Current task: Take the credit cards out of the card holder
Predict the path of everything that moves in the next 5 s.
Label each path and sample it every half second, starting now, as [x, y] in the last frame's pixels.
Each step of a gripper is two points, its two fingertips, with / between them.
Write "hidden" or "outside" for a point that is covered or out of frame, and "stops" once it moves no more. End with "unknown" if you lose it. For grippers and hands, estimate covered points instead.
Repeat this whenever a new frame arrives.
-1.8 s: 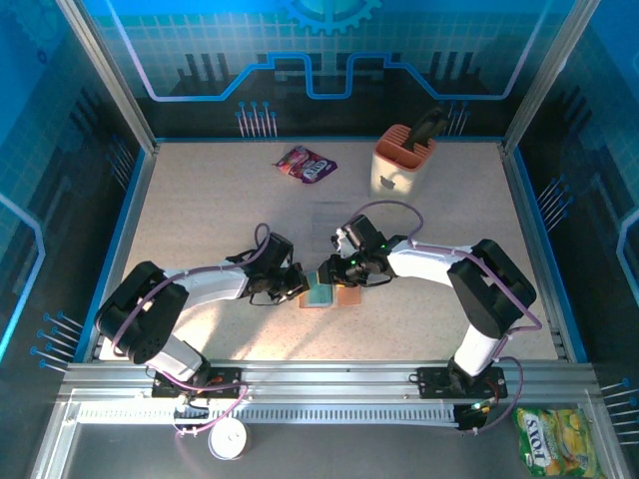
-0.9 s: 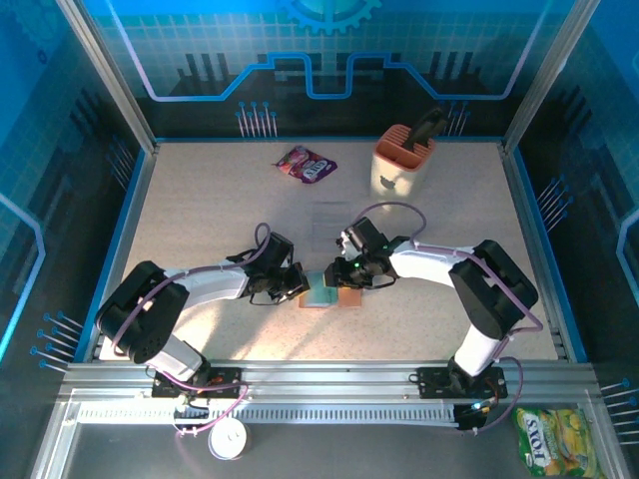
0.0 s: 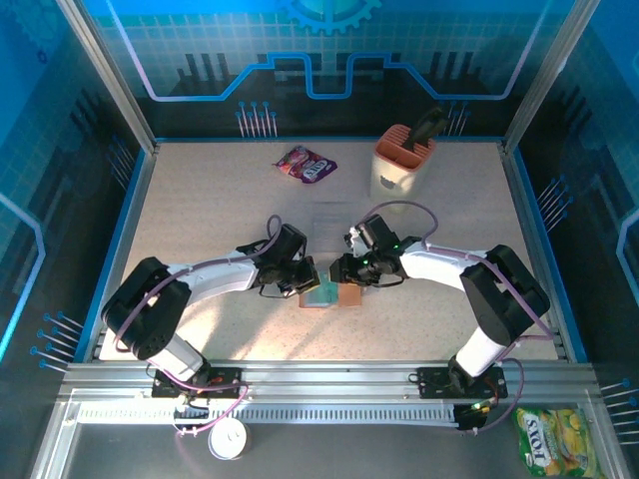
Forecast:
green credit card: [326, 288] [326, 288] [326, 288] [327, 287] [338, 282] [341, 256] [335, 238] [333, 227] [335, 229] [337, 236] [338, 242]
robot's left gripper: [316, 285]/[317, 285] [316, 289]/[316, 289] [316, 289]/[316, 289] [316, 289]/[316, 289] [316, 289]/[316, 289] [312, 281]/[316, 280] [301, 284]/[310, 279] [297, 292]/[305, 287] stops
robot's right gripper: [331, 279]/[342, 280] [332, 281]/[340, 282] [331, 286]/[336, 287] [334, 285]/[336, 286] [345, 280]/[346, 281] [348, 255]/[348, 255] [343, 239]/[343, 238] [334, 223]/[334, 222] [336, 222]/[336, 221] [339, 235]/[339, 234] [338, 242]/[338, 242]

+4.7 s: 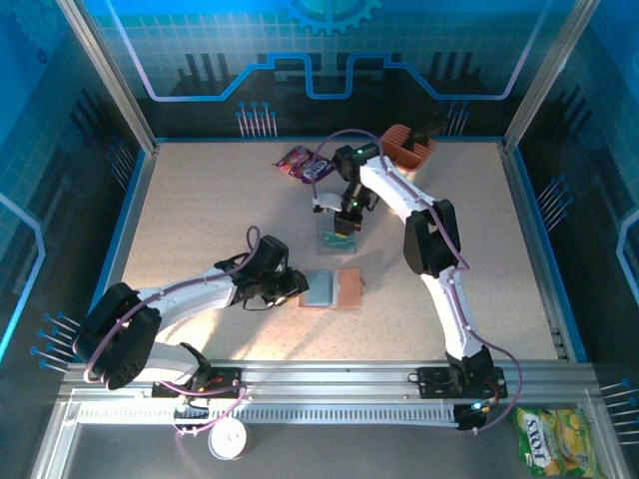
robot's right gripper: [339, 237]/[339, 236] [338, 245]/[338, 244] [338, 250]/[340, 244] [342, 248]/[346, 240] [339, 259]/[339, 259] [338, 243]/[338, 243] [331, 238]/[332, 238] [336, 255]/[336, 255] [337, 240]/[338, 239] [335, 239]/[335, 239] [341, 253]/[341, 253]

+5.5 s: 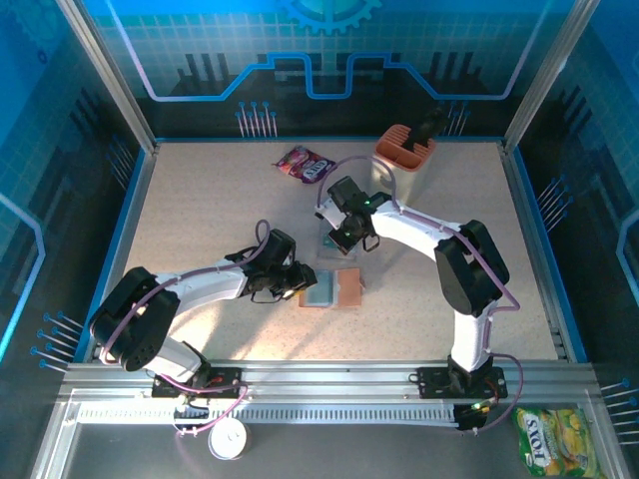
robot's left gripper: [304, 288]/[314, 283] [304, 288]/[314, 283] [304, 290]/[313, 284] [305, 288]/[314, 282] [303, 291]/[313, 286] [303, 291]/[313, 286] [304, 291]/[311, 286] [302, 289]/[307, 287] [300, 290]/[302, 289] stops
robot's right gripper: [340, 240]/[340, 239] [341, 231]/[342, 230] [340, 233]/[341, 233] [334, 242]/[336, 241] [343, 267]/[345, 266] [348, 253]/[350, 252] [340, 252]/[343, 250] [324, 275]/[327, 274] [318, 279]/[321, 279] [316, 283]/[321, 283] [313, 286]/[324, 288]

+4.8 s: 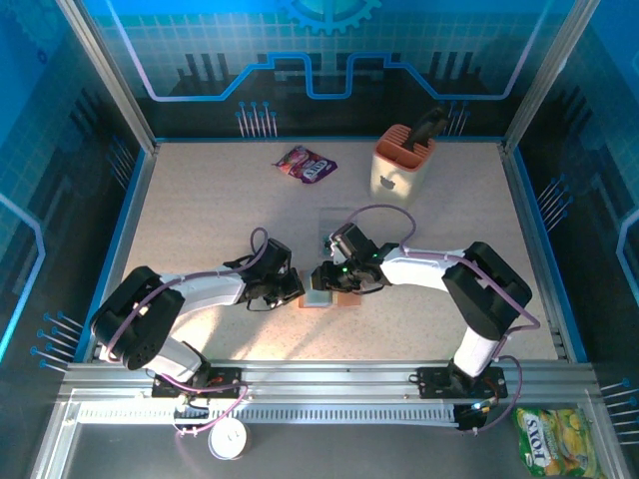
robot's left gripper: [300, 294]/[301, 293] [300, 294]/[301, 293] [300, 293]/[302, 292] [301, 293]/[303, 292] [301, 293]/[303, 292] [301, 293]/[303, 292] [299, 293]/[302, 291] [313, 284]/[318, 281] [318, 284]/[323, 280] [323, 280]/[328, 276] [342, 279]/[348, 274]
robot's right gripper: [314, 286]/[324, 287] [316, 287]/[328, 288] [321, 284]/[333, 286] [320, 285]/[329, 286] [317, 286]/[326, 287] [321, 286]/[331, 287] [326, 286]/[335, 287] [328, 288]/[337, 290] [329, 288]/[338, 289] [337, 276]/[346, 278] [353, 274]/[362, 276]

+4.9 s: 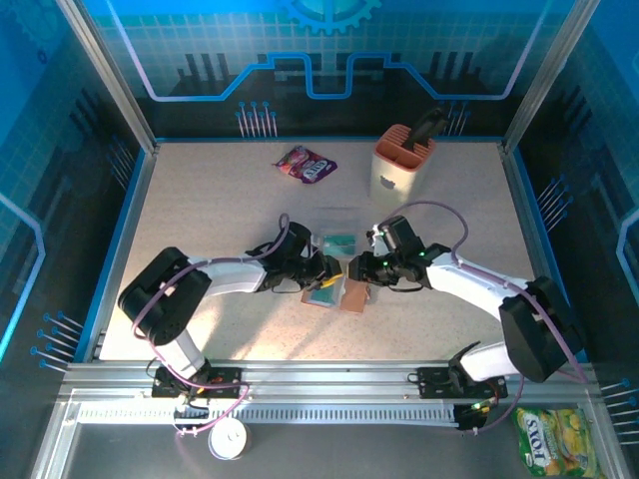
robot's left gripper: [337, 278]/[342, 274] [349, 285]/[358, 278] [350, 284]/[360, 276] [334, 270]/[343, 262] [315, 281]/[325, 274] [305, 285]/[313, 279] [303, 290]/[311, 284] [304, 289]/[309, 285] [306, 284]/[307, 284] stops
robot's right gripper: [349, 274]/[358, 276] [362, 281]/[373, 283] [361, 291]/[371, 293] [358, 289]/[361, 290] [352, 281]/[354, 281] [370, 281]/[373, 282] [373, 284]/[376, 285] [373, 274]/[381, 275] [341, 268]/[349, 268] [319, 280]/[327, 281] [318, 281]/[327, 281]

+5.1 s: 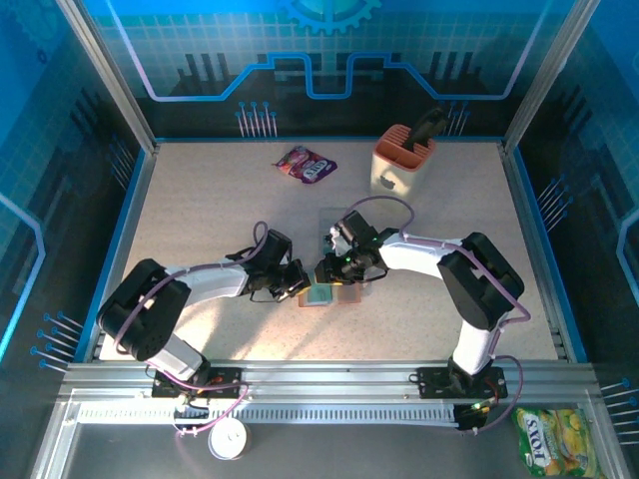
green credit card: [318, 286] [319, 285] [322, 285] [324, 285] [324, 284] [324, 284] [324, 284] [324, 283] [327, 282] [330, 281] [334, 278]
robot's left gripper: [308, 287]/[308, 286] [308, 285]/[309, 285] [308, 285]/[308, 284] [309, 279]/[310, 278] [319, 278]/[320, 278] [315, 280]/[315, 279] [311, 286]/[311, 286] stops
robot's right gripper: [318, 281]/[327, 282] [319, 282]/[329, 283] [321, 282]/[332, 282] [323, 280]/[333, 281] [330, 277]/[339, 278] [327, 279]/[337, 281] [326, 282]/[336, 284] [326, 281]/[332, 283] [327, 280]/[331, 281] [331, 283]/[334, 284] [338, 279]/[339, 279]

